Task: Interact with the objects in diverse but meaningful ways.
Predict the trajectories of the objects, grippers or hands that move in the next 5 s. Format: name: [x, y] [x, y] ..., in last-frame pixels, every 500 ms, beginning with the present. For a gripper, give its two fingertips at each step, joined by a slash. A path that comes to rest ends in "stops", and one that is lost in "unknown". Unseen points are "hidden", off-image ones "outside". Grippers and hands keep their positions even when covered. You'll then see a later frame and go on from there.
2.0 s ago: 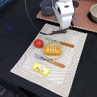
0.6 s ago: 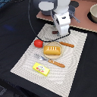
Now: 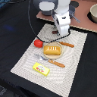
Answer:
brown sausage: [59, 32] [59, 31] [60, 30] [62, 25] [65, 14] [67, 6] [66, 1] [67, 1] [68, 2] [69, 3] [69, 11]
gripper: [60, 33]/[57, 26] [59, 31]/[58, 29] [59, 31]/[58, 29] [63, 24]/[63, 22] [67, 13]/[66, 11] [69, 4]/[67, 3] outside outside [69, 0]/outside [70, 2]/[68, 0] [71, 4]/[67, 1]

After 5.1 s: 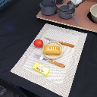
gripper: [72, 5]/[66, 1] [73, 4]/outside [71, 6]/[64, 0] [66, 12]/[60, 5] [60, 18]/[56, 10] [53, 26]/[51, 17] [45, 34]/[45, 24] [38, 41]/[40, 30] [35, 41]/[40, 31] [38, 41]/[43, 32] [39, 43]/[44, 33]

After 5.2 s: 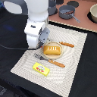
red tomato: [38, 43] hidden hidden hidden hidden hidden [42, 29] [46, 24] [51, 16] [57, 9] [60, 5]
gripper: [39, 44]/[43, 34] [37, 48]/[42, 38] [36, 50]/[41, 40] [36, 49]/[40, 41] [37, 48]/[40, 42] [37, 42]/[40, 36] [38, 36]/[39, 30] [49, 23]/[49, 18] [57, 13]/[56, 9] [60, 9]/[58, 5] [62, 7]/[60, 3]

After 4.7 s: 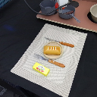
red tomato: [60, 5] [61, 4] [61, 3] [68, 9] [66, 9] [66, 9] [66, 10] stops
gripper: [61, 8]/[59, 4] [62, 7]/[60, 2] [63, 5]/[61, 0] [65, 3]/outside [68, 1]/outside outside [64, 1]/outside [63, 4]/outside [62, 5]/outside [61, 9]/[69, 3] [59, 13]/[67, 7]

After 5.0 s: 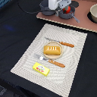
brown sausage: [69, 13] [69, 13] [69, 13] [69, 13] [69, 13] [69, 13] [68, 13] [67, 12] [68, 14] [70, 19] [72, 24]
red tomato: [67, 10] [67, 10] [67, 10] [67, 10] [67, 10] [68, 10] [67, 10] [64, 9] [65, 10] [69, 14] [73, 19]
gray frying pan: [67, 13] [67, 13] [67, 13] [67, 13] [67, 13] [67, 13] [67, 13] [66, 12] [67, 14] [69, 18] [71, 23]
gripper: [59, 13]/[67, 7] [57, 15]/[66, 10] [56, 15]/[64, 10] [56, 15]/[64, 10] [56, 15]/[63, 10] [55, 16]/[63, 11] [58, 14]/[61, 12] [59, 13]/[59, 13] [62, 13]/[62, 13] [66, 14]/[66, 14] [63, 19]/[64, 19]

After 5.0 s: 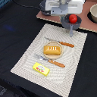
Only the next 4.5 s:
brown sausage: [72, 24] [62, 26] [52, 21] [48, 20] [45, 20] [40, 21] [35, 27] [36, 29] [34, 33] [32, 35]
red tomato: [73, 19] [66, 21] [57, 17] [51, 16] [46, 15] [40, 17] [33, 22] [34, 24] [33, 27] [31, 30]
gray frying pan: [71, 23] [63, 25] [54, 20] [49, 19] [44, 19] [39, 21] [34, 27] [34, 28] [33, 32] [30, 34]
gripper: [63, 19]/[64, 19] [55, 20]/[55, 20] [46, 15]/[46, 15] [38, 13]/[39, 13] [35, 15]/[35, 15] [30, 20]/[30, 20] [24, 26]/[24, 26] [25, 27]/[25, 27] [24, 31]/[24, 31] [22, 34]/[22, 34]

